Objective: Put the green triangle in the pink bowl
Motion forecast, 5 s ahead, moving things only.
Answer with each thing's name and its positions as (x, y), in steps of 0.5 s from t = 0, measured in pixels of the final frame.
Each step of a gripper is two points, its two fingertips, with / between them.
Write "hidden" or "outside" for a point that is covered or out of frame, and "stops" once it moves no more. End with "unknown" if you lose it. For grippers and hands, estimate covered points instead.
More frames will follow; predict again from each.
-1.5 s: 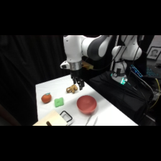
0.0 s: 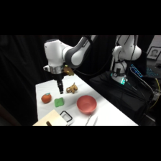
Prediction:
green triangular foam block: (59, 102) (59, 102) (59, 102) (59, 102) (59, 102) (58, 102) (57, 100) (57, 96) (65, 94) (73, 92) (80, 93)
black robot gripper: (60, 89)/(62, 94) (58, 93)/(59, 98) (56, 97)/(56, 102) (58, 100)/(58, 104) (58, 101)/(59, 104) (57, 100)/(58, 102) (56, 98)/(57, 100) (56, 94)/(57, 97) (64, 92)/(65, 94) (72, 90)/(73, 92) (80, 92)/(81, 94)

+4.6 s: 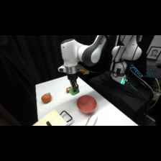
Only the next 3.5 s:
green triangular foam block: (74, 91) (81, 94) (87, 97) (87, 100) (88, 103) (87, 105) stops
black robot gripper: (74, 89)/(75, 92) (81, 92)/(82, 94) (87, 95)/(88, 97) (87, 98)/(88, 100) (87, 100)/(89, 103) (85, 98)/(91, 104) (84, 95)/(92, 102) (84, 90)/(92, 96)

